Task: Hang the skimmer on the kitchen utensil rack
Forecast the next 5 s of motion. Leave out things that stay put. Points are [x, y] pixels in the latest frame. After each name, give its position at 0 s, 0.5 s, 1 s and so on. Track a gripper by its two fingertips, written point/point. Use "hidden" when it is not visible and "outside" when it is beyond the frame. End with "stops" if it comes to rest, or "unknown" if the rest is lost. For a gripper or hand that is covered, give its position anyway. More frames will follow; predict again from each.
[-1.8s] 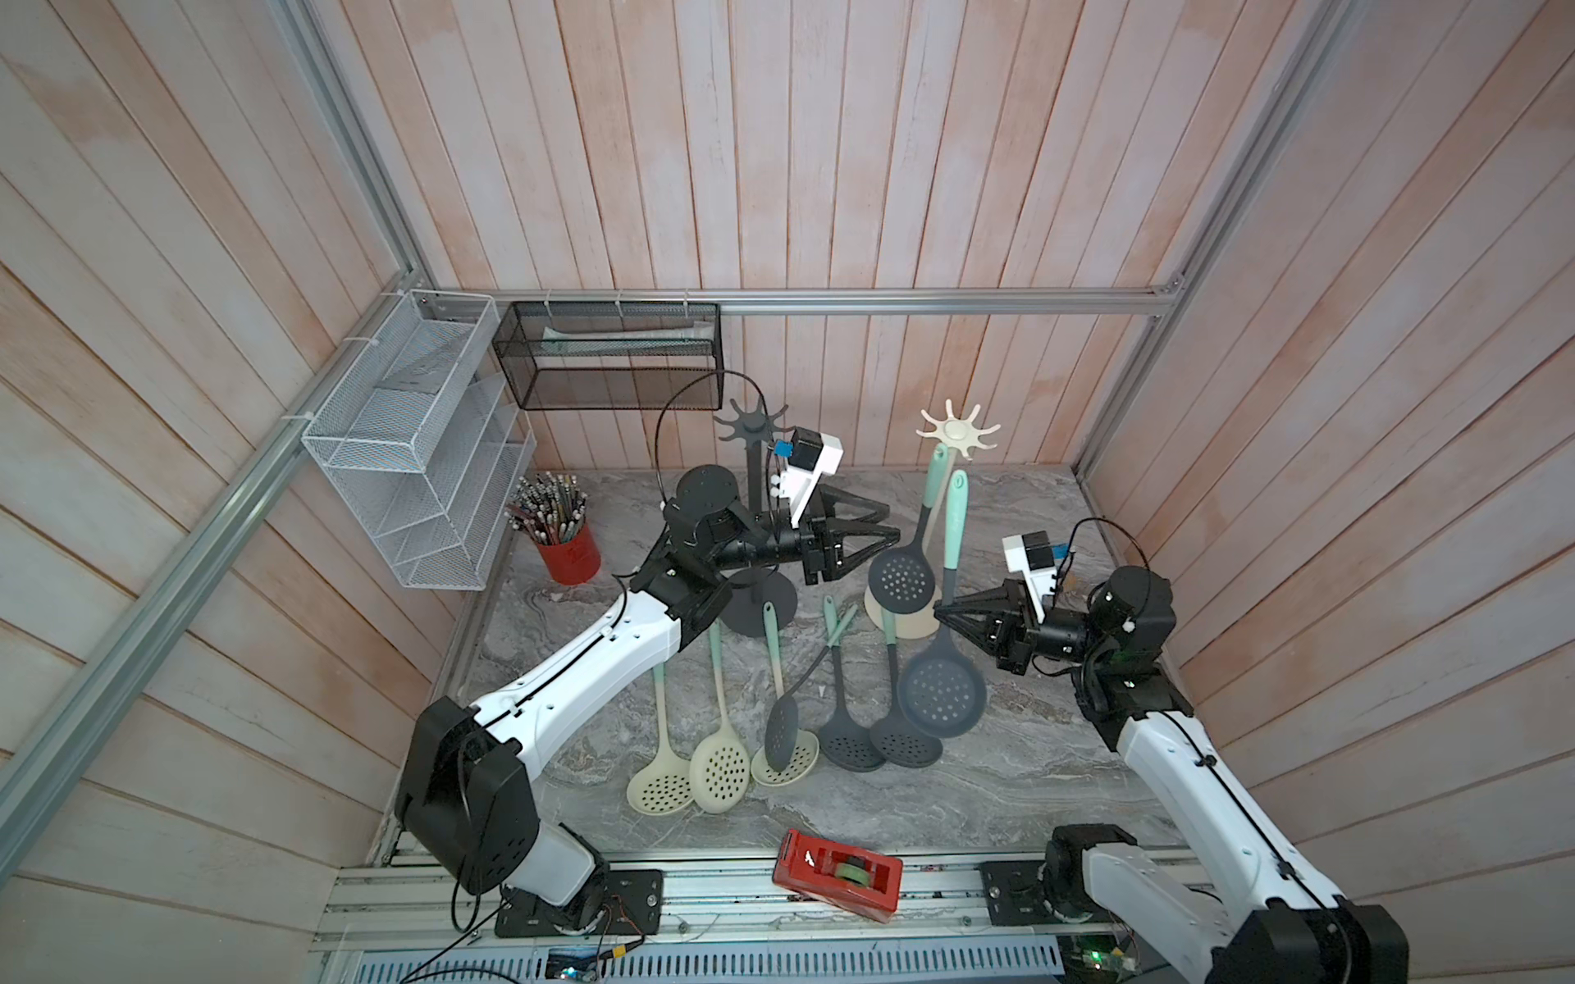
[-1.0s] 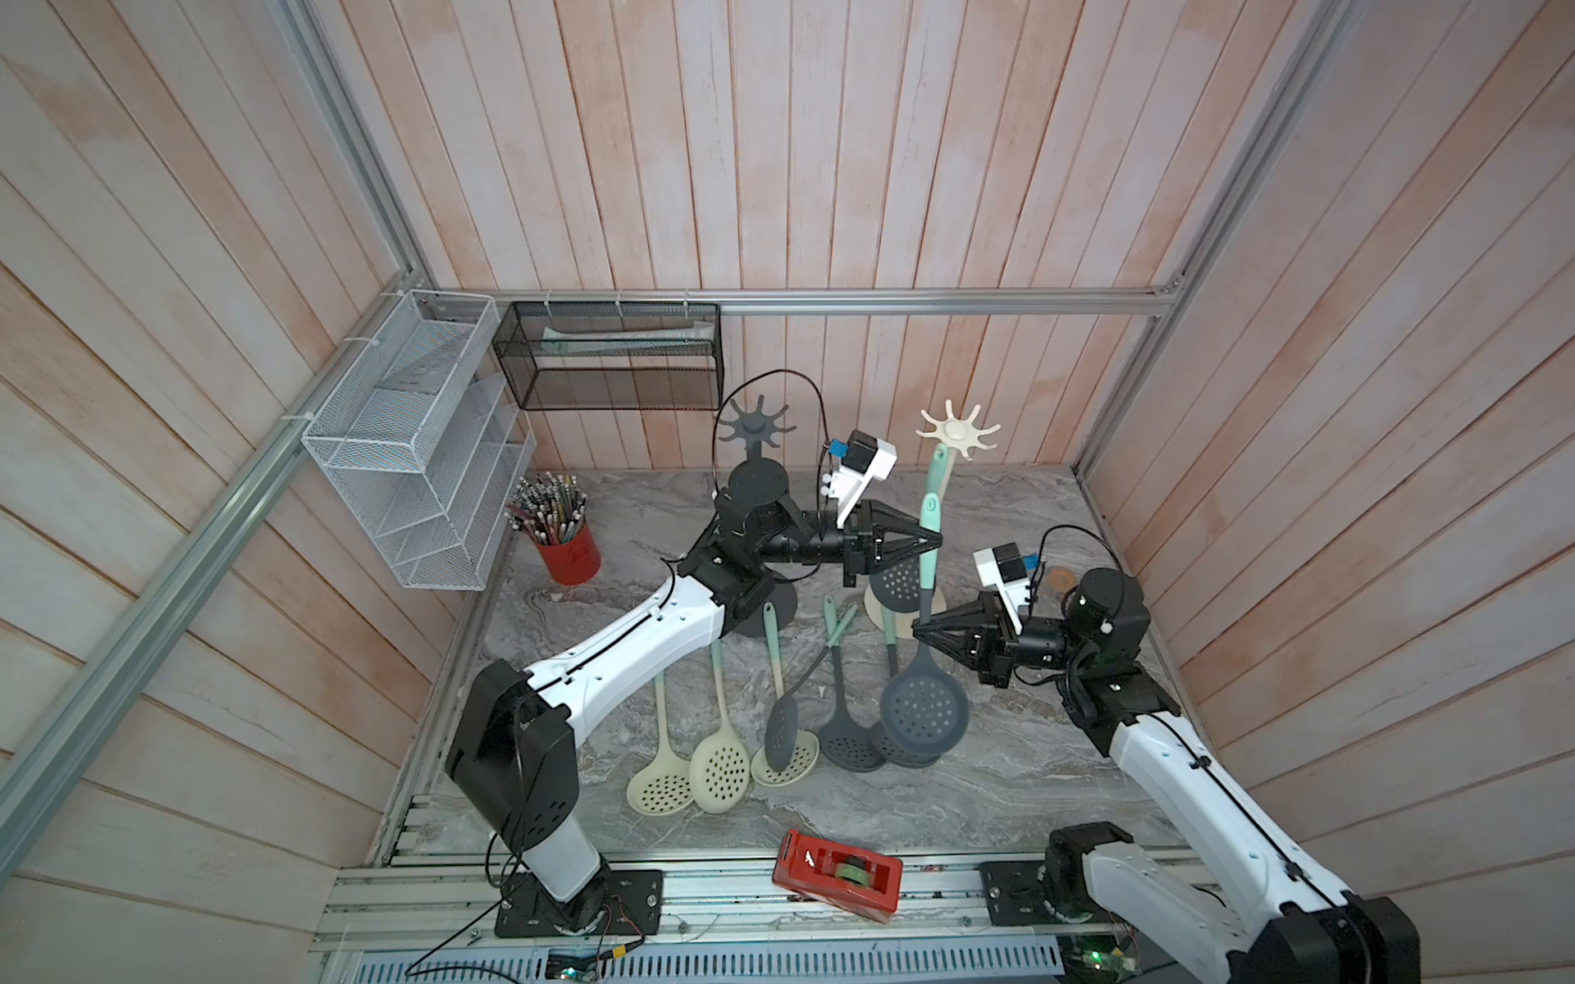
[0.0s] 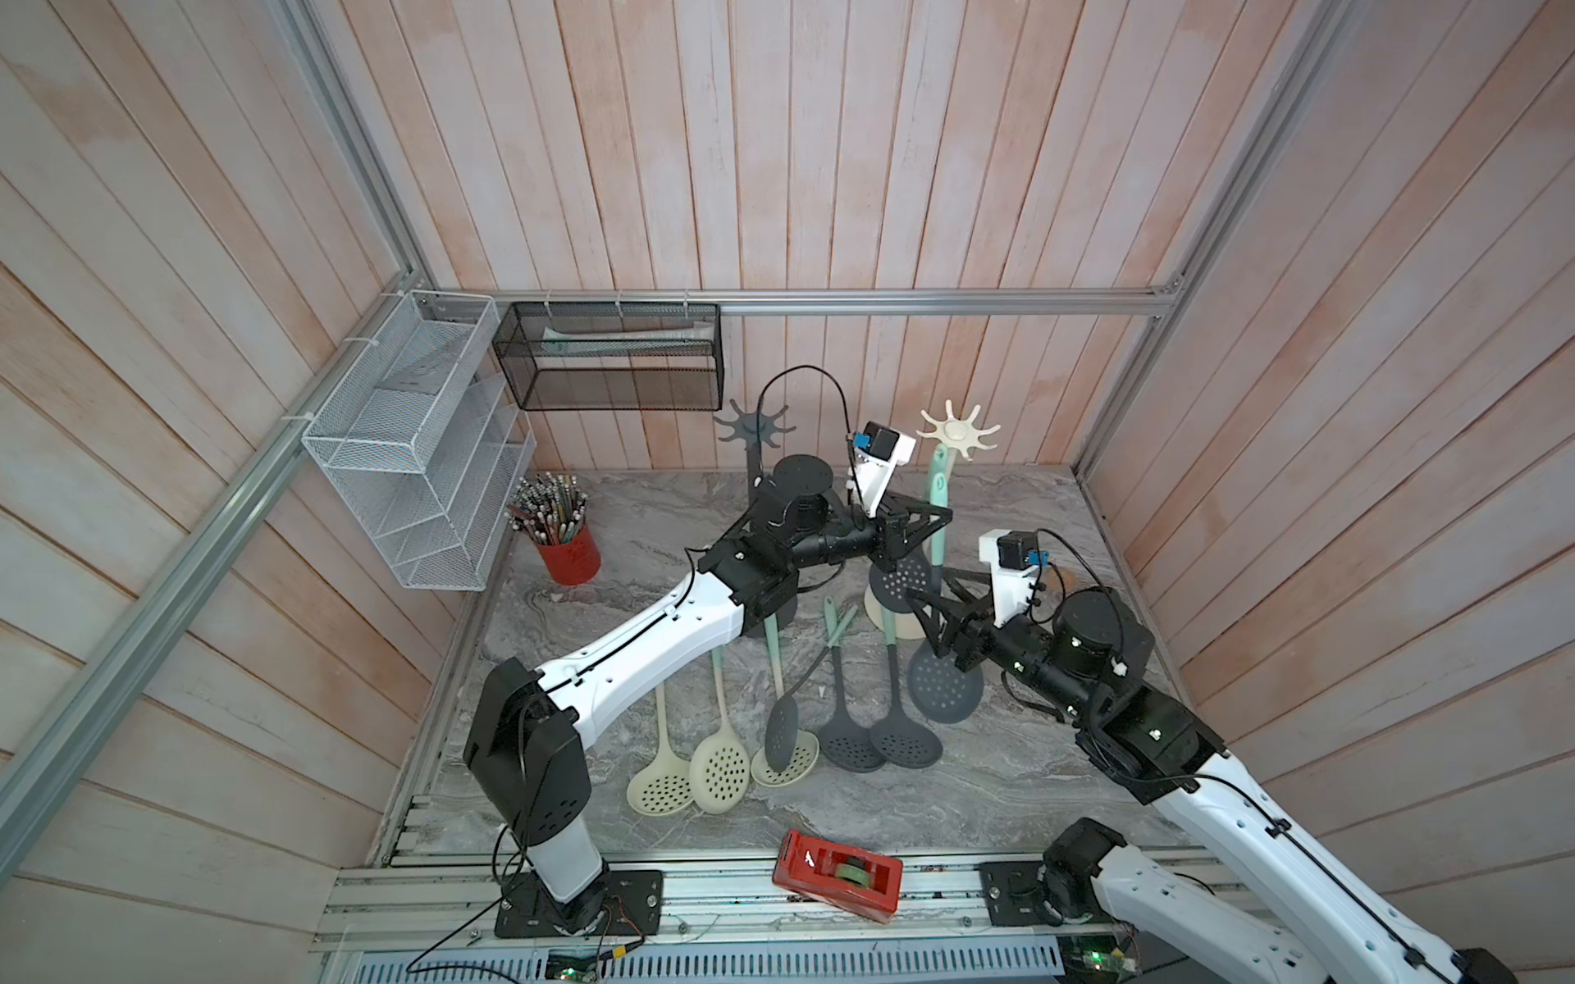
dark skimmer with mint handle: [940, 620] [940, 617] [952, 620] [965, 620] [997, 609] [1011, 590] [1007, 578] stops
robot's left gripper: [947, 512]/[950, 515] [945, 513]/[948, 515] [952, 513]/[955, 515] [950, 511]/[959, 515] [932, 501]/[946, 507] [869, 482]/[881, 487] [845, 469]/[857, 474] stops
robot's right gripper: [909, 590]/[944, 572] [933, 582]/[972, 574] [928, 583]/[954, 578] [942, 582]/[953, 579] [978, 579]/[987, 577] [992, 559]/[1001, 558] [987, 548]/[996, 546] stops

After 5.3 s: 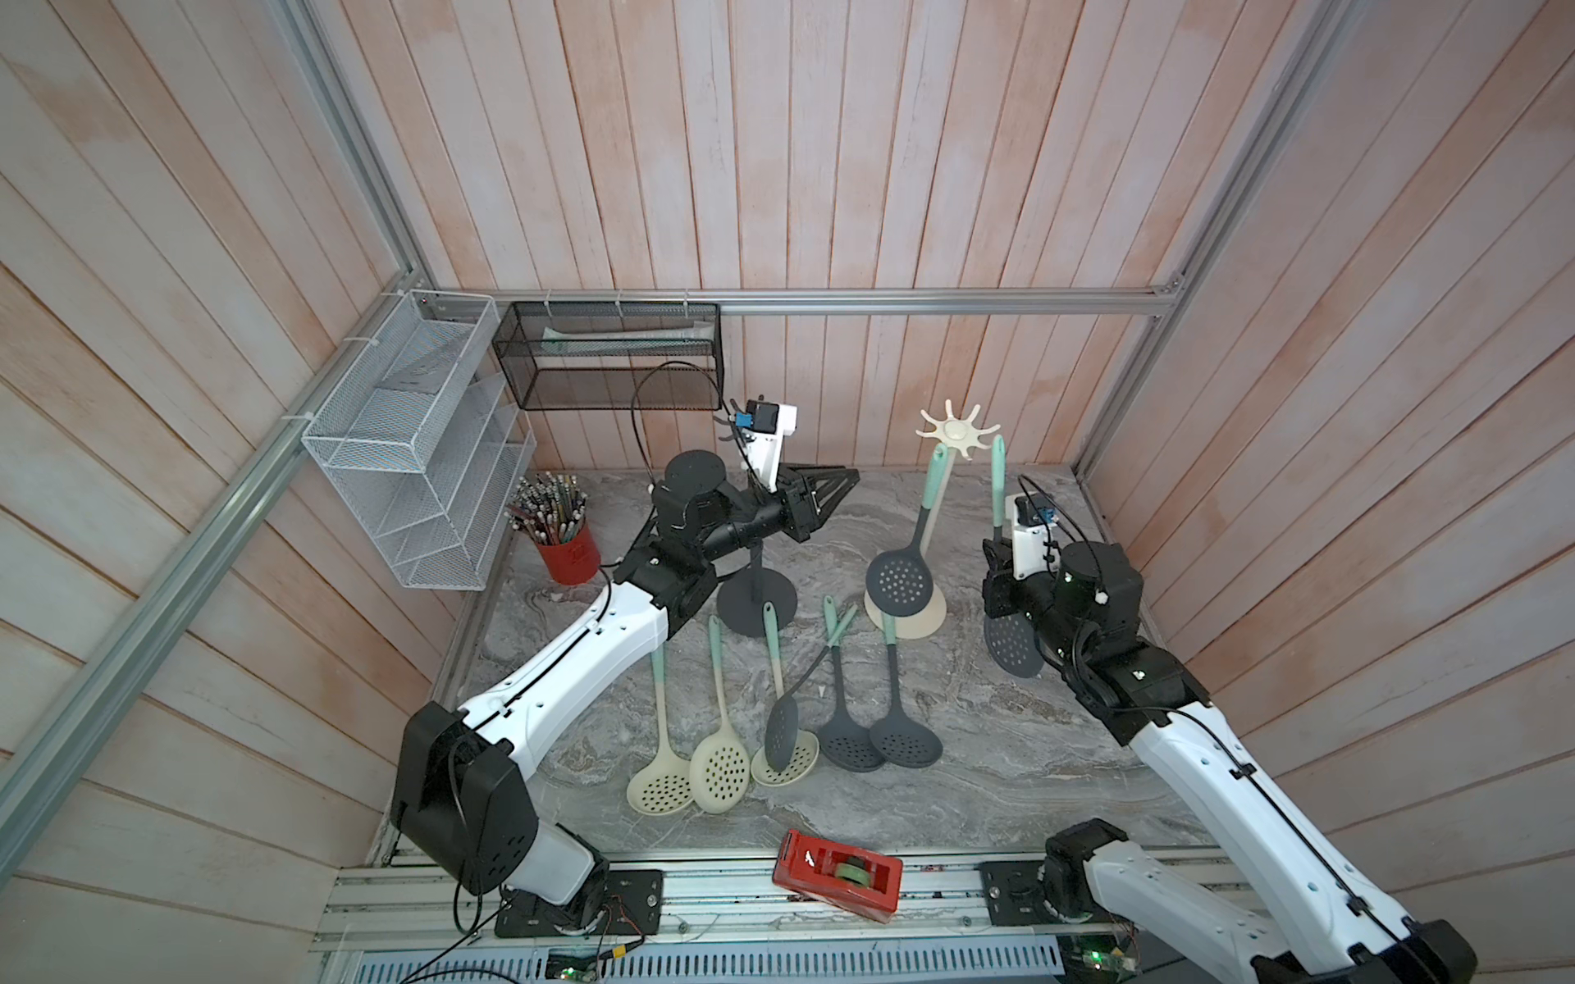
dark skimmer with mint handle: [1007, 571] [1007, 568] [1012, 566] [1038, 560] [1050, 552] [1038, 549] stops
robot's left gripper: [846, 471]/[857, 475] [846, 471]/[857, 475] [846, 472]/[857, 477] [848, 475]/[859, 479] [848, 475]/[859, 479] [851, 478]/[860, 483] [898, 439]/[907, 445] [907, 408]/[915, 410] [914, 418]/[922, 419] stops
robot's right gripper: [984, 543]/[993, 541] [980, 548]/[988, 546] [986, 554]/[992, 552] [1012, 548]/[1018, 547] [1024, 542]/[1031, 541] [1020, 538]/[1027, 537] stops

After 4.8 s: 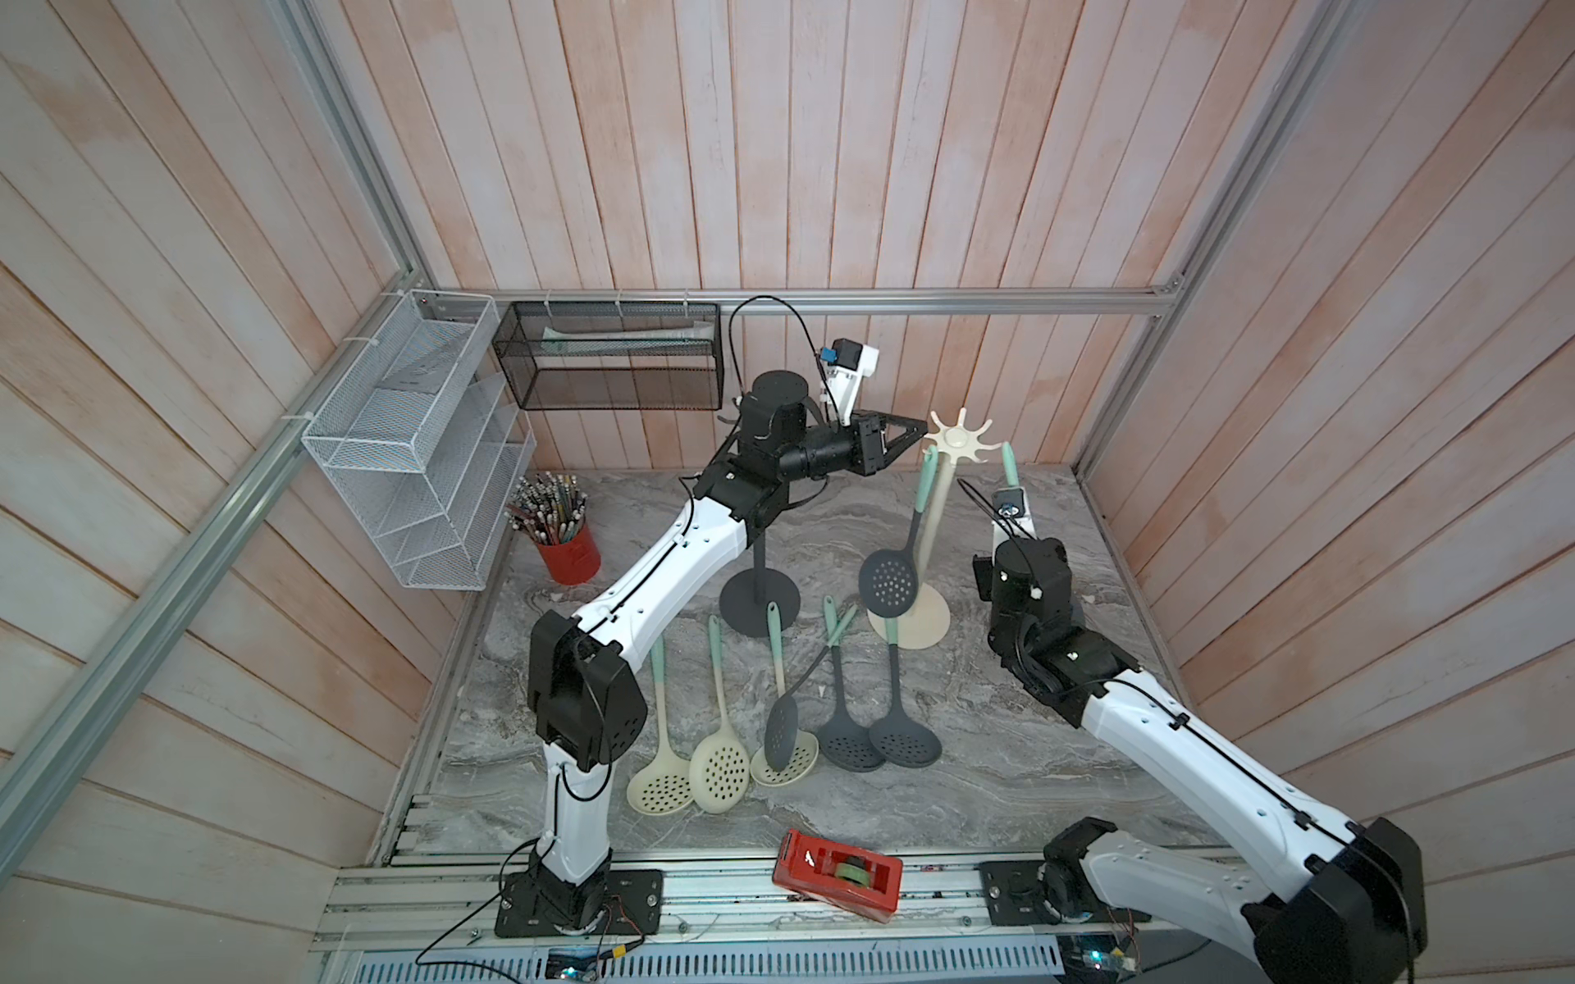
dark skimmer with mint handle: [1034, 544] [1036, 544] [1036, 544] [1037, 544] [1036, 543] [1029, 542] [1021, 544] [1003, 541] [977, 534] stops
robot's left gripper: [918, 426]/[926, 427] [920, 429]/[924, 430] [922, 429]/[923, 429] [922, 429]/[922, 429] [922, 430]/[922, 430] [922, 430]/[923, 430] [923, 430]/[923, 430] [925, 431]/[926, 432] [911, 433]/[923, 435] [885, 427]/[907, 430] [846, 442]/[871, 448]
robot's right gripper: [1020, 531]/[1027, 530] [1022, 528]/[1028, 527] [1021, 527]/[1028, 527] [1022, 526]/[1028, 526] [1022, 524]/[1028, 524] [1012, 523]/[1018, 523] [1002, 525]/[1008, 525] [979, 533]/[997, 530] [981, 533]/[1013, 529] [1005, 554]/[1040, 555] [978, 650]/[1003, 667]

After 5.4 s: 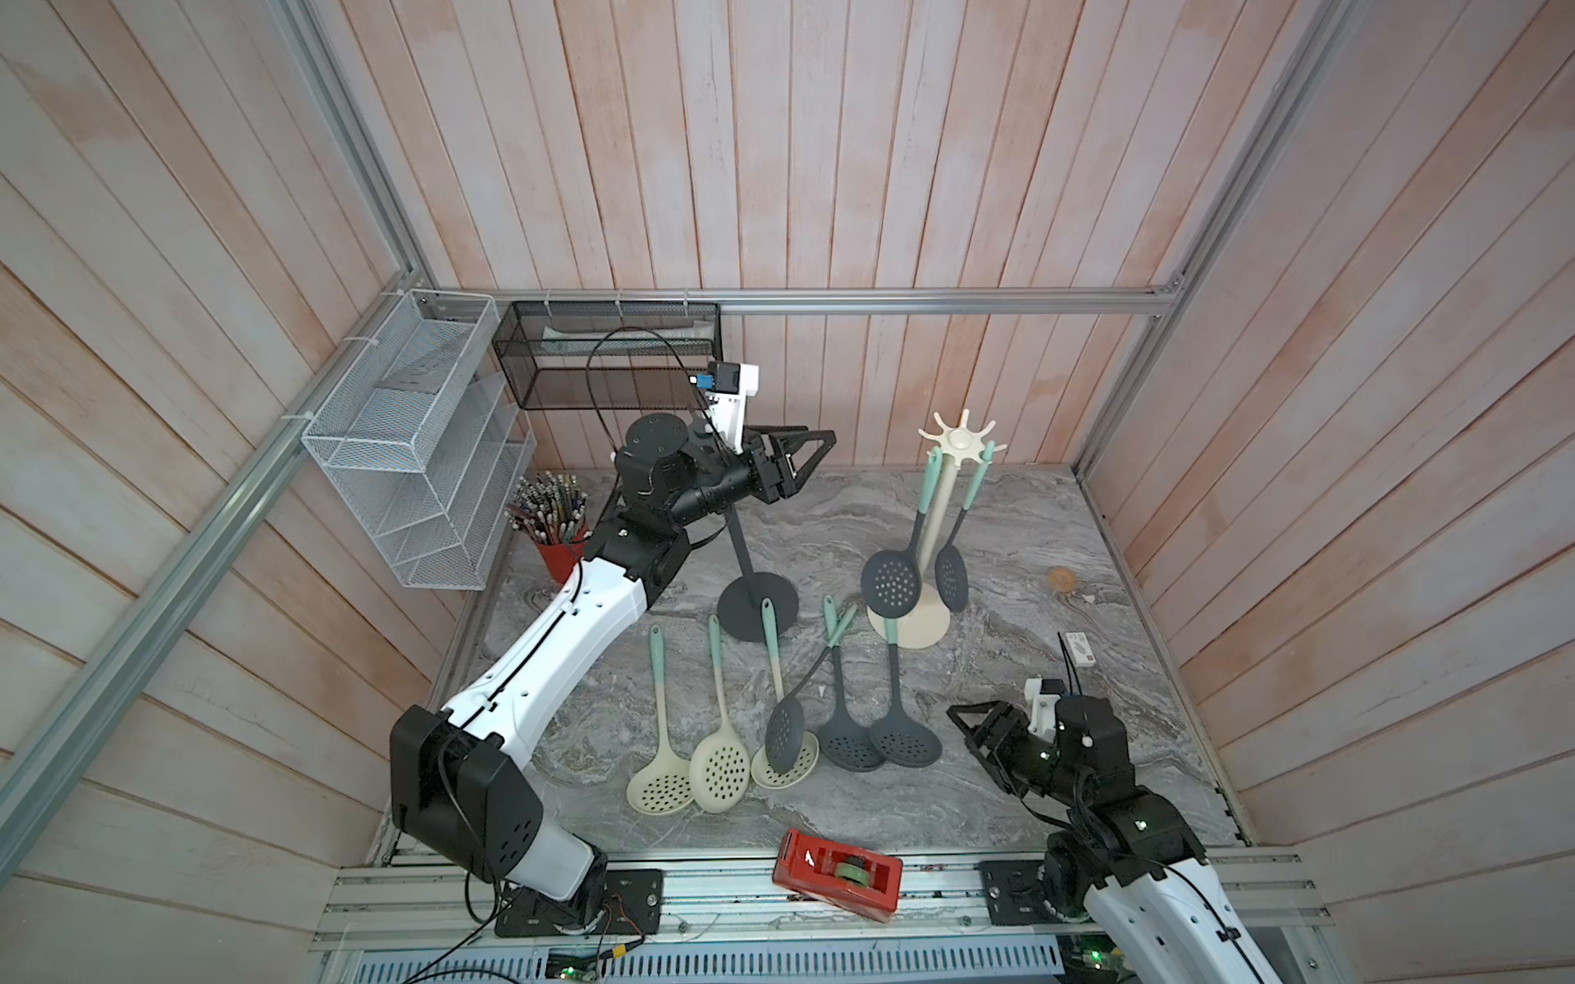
robot's left gripper: [808, 431]/[833, 437] [820, 435]/[841, 442] [853, 441]/[872, 448] [868, 447]/[889, 457] [871, 447]/[891, 457] [870, 447]/[891, 458] [869, 446]/[890, 458] [860, 449]/[881, 460] stops
robot's right gripper: [951, 711]/[967, 740] [938, 732]/[952, 765] [930, 725]/[942, 758] [926, 725]/[935, 752] [921, 727]/[929, 753] [920, 726]/[926, 750] [918, 726]/[925, 751] [915, 730]/[923, 756] [920, 723]/[924, 749] [922, 742]/[938, 769] [917, 699]/[945, 707]

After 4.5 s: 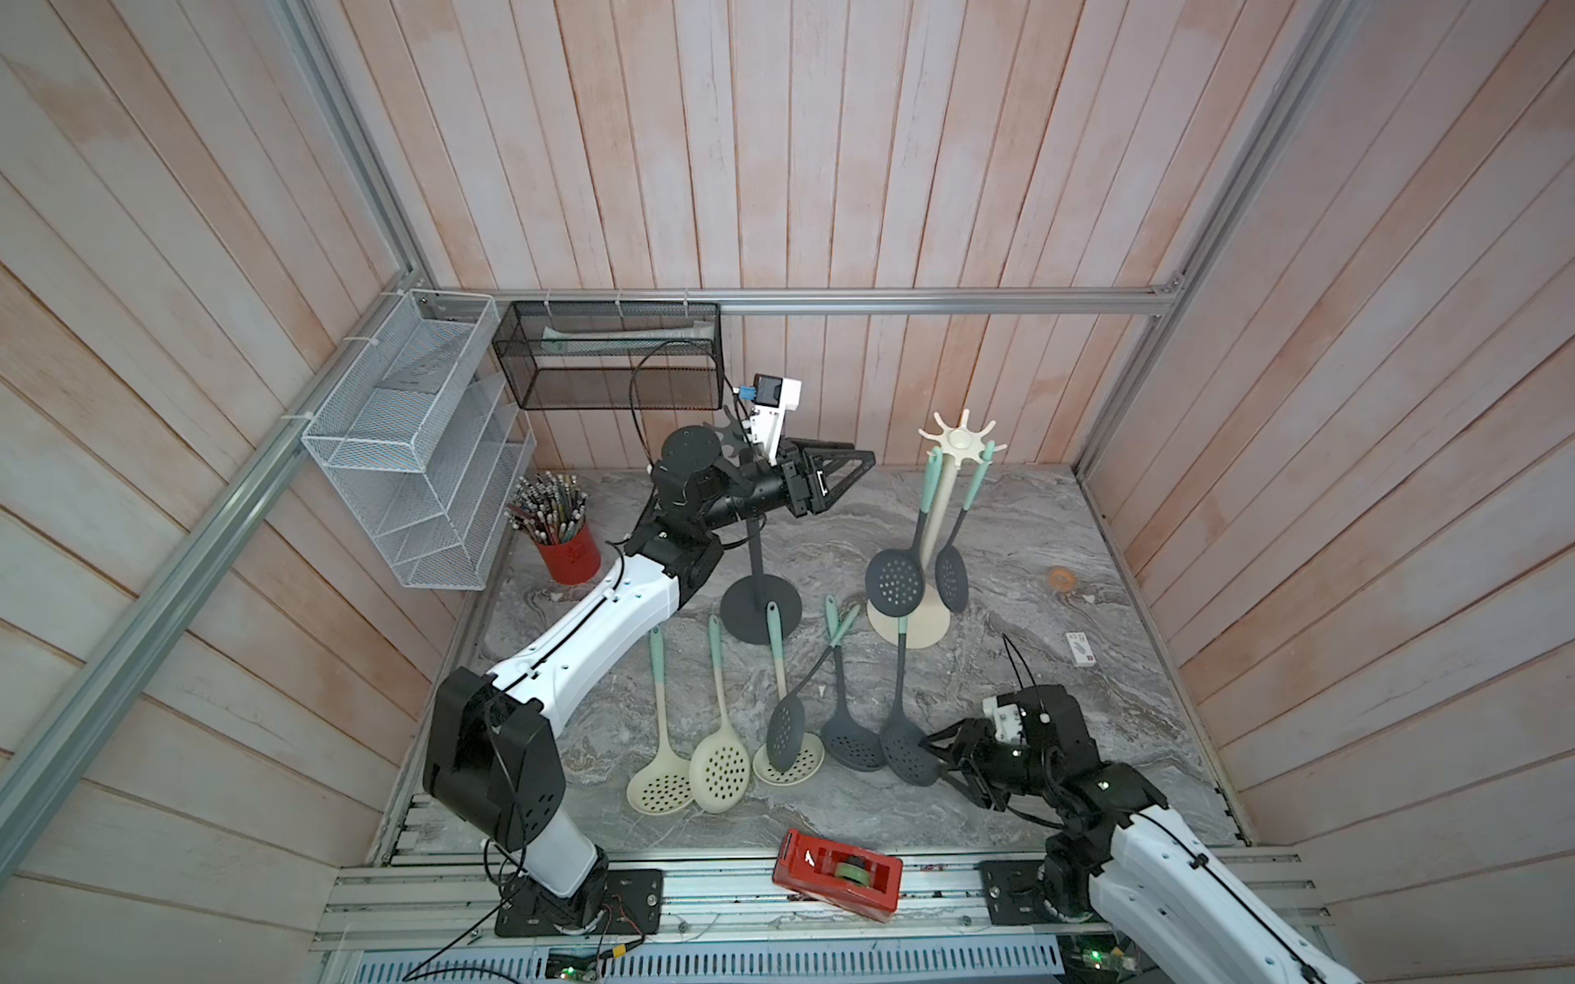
dark skimmer with mint handle: [903, 713] [891, 697] [888, 698] [888, 699] [890, 699] [894, 699] [892, 697] [883, 692] [874, 688] [864, 682] [855, 675]
robot's left gripper: [853, 448]/[872, 458] [852, 448]/[870, 457] [851, 452]/[870, 461] [850, 452]/[870, 461] [850, 452]/[869, 461] [849, 452]/[869, 461] [847, 451]/[867, 459] [844, 449]/[865, 458] [826, 461]/[849, 471] [814, 547]/[841, 553] [817, 575]/[847, 581]
robot's right gripper: [922, 742]/[937, 769] [917, 699]/[945, 707] [889, 733]/[911, 726] [878, 758]/[898, 746] [878, 759]/[893, 749] [875, 759]/[880, 756] [872, 750]/[873, 749] [873, 738]/[875, 737] [875, 714]/[876, 713] stops

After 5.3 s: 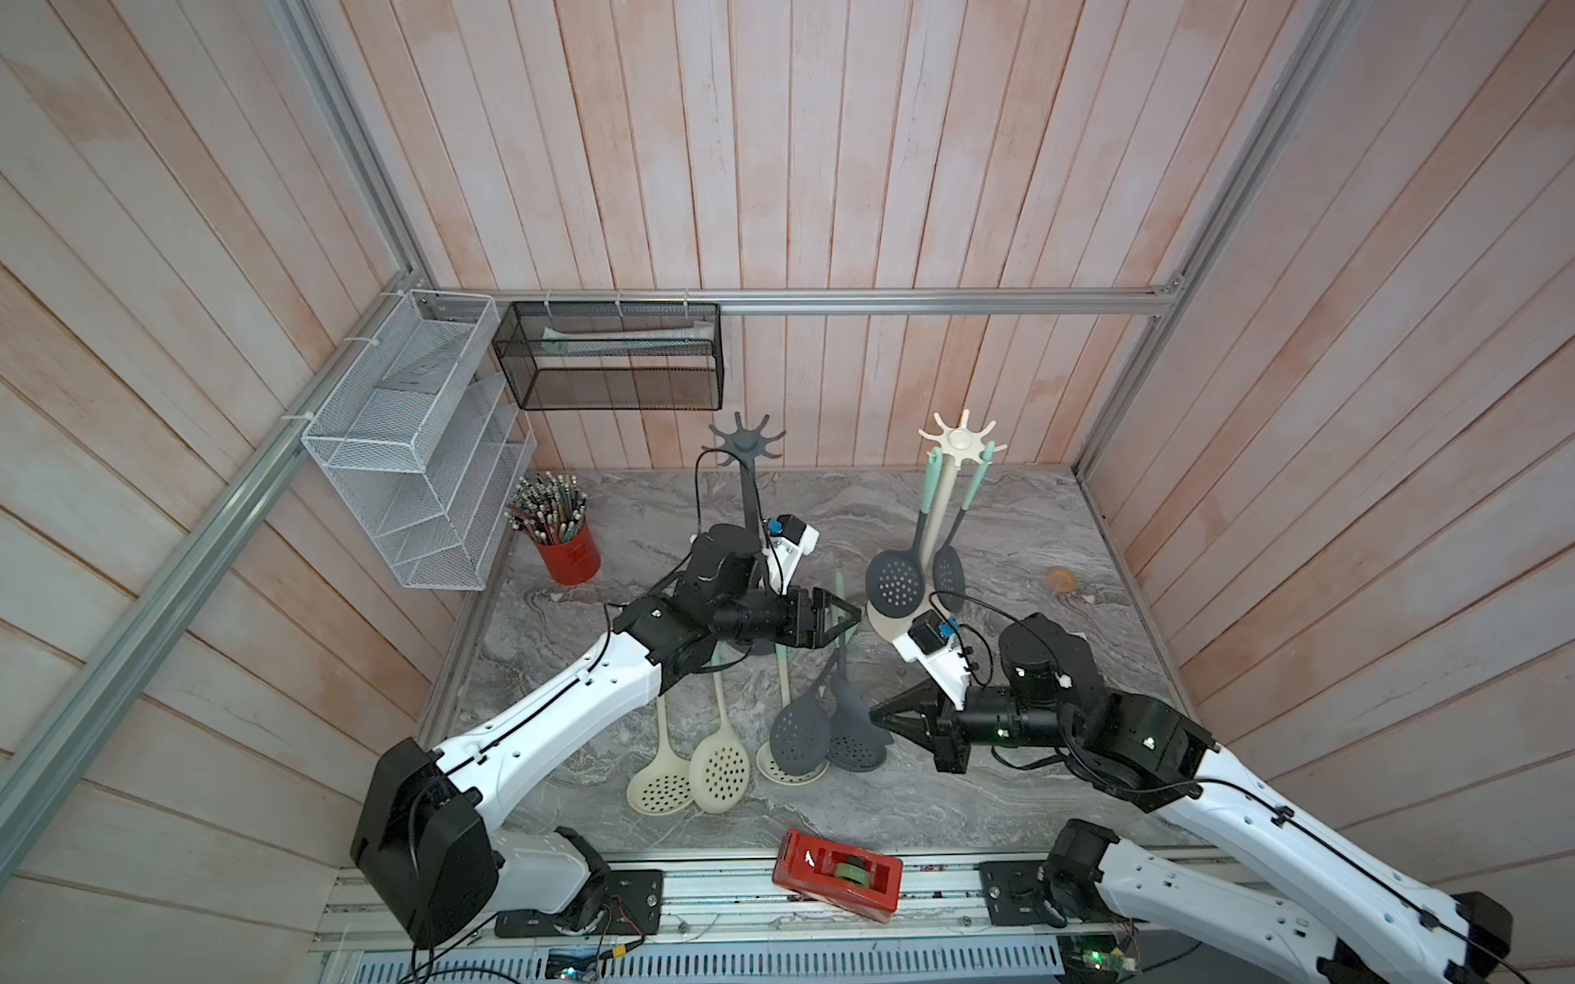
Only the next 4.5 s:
dark skimmer with mint handle: [851, 669] [851, 667] [850, 667] [848, 668] [847, 672] [844, 676] [843, 675] [844, 674] [839, 684] [834, 699]
robot's left gripper: [828, 612]/[859, 617] [822, 625]/[856, 627] [821, 637]/[851, 638] [835, 641]/[852, 642] [843, 647]/[852, 647] [848, 649]/[849, 649] [833, 647]/[858, 648] [832, 643]/[859, 644] [830, 653]/[857, 654] [830, 658]/[856, 658]
robot's right gripper: [872, 716]/[873, 714] [875, 719]/[875, 717] [873, 720]/[874, 718] [866, 721]/[867, 719] [865, 718]/[865, 716] [862, 716]/[862, 714] [863, 716]/[863, 715] [864, 718]/[865, 716] [854, 738]/[854, 737] [846, 766]/[847, 765]

